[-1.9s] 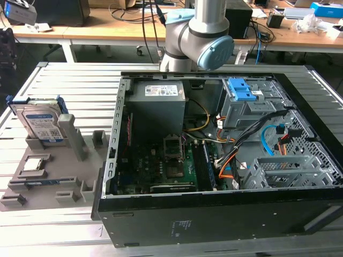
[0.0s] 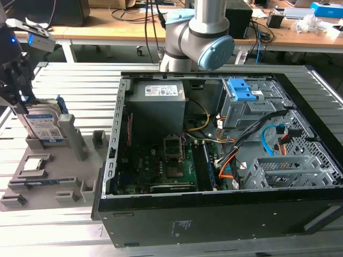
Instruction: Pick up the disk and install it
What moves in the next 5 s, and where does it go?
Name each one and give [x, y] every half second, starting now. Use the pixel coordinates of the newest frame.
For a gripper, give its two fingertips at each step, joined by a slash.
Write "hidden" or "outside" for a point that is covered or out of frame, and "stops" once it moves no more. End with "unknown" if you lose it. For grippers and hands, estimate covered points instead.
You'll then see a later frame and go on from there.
black two-finger gripper: [23, 112]/[30, 101] [26, 115]/[32, 104] [28, 118]/[34, 106] [29, 118]/[35, 107] [31, 118]/[35, 108] stops

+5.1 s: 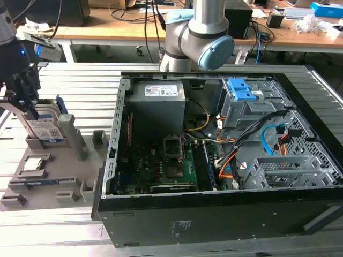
hard disk in blue caddy: [43, 122] [42, 120] [41, 118] [40, 115] [39, 113] [38, 110] [36, 108] [35, 105] [34, 102] [32, 99] [30, 95]
black two-finger gripper: [32, 118]/[35, 110] [31, 117]/[34, 108] [30, 114]/[33, 106] [29, 112]/[32, 103] [28, 109]/[30, 100] [26, 106]/[28, 97] [24, 103]/[27, 94] [22, 100]/[25, 92] [20, 97]/[23, 88] [18, 93]/[21, 84] [16, 89]/[19, 80]

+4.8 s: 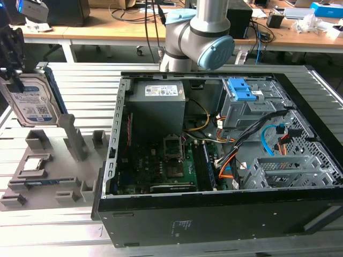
hard disk in blue caddy: [31, 97] [29, 93] [27, 89] [25, 84] [24, 80] [22, 76] [20, 73] [19, 70] [17, 65] [15, 60] [13, 55]
black two-finger gripper: [17, 90]/[20, 82] [14, 86]/[17, 78] [12, 81]/[15, 73] [9, 77]/[12, 69] [6, 72]/[10, 64] [4, 68]/[8, 60] [2, 65]/[6, 57] [1, 61]/[4, 53] [0, 56]/[2, 49] outside outside

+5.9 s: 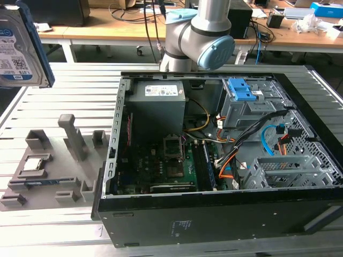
hard disk in blue caddy: [10, 46] [8, 40] [6, 33] [4, 26] [2, 19] [2, 16] [3, 16] [5, 16] [12, 16] [21, 16] [30, 16]

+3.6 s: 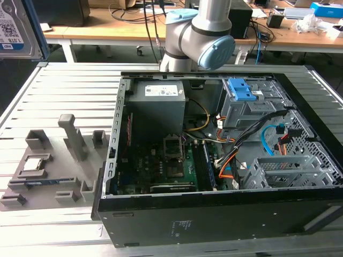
hard disk in blue caddy: [5, 16] [14, 16] [23, 16] [32, 16] [41, 17] [50, 17] [59, 17] [69, 17] [81, 17] [93, 17] [102, 17]

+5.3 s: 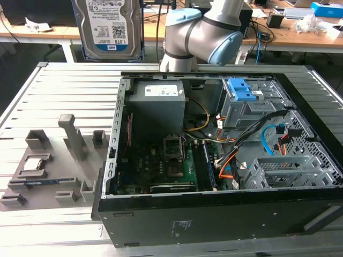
hard disk in blue caddy: [108, 17] [119, 17] [133, 17] [153, 17] [172, 17] [190, 17] [194, 16] stops

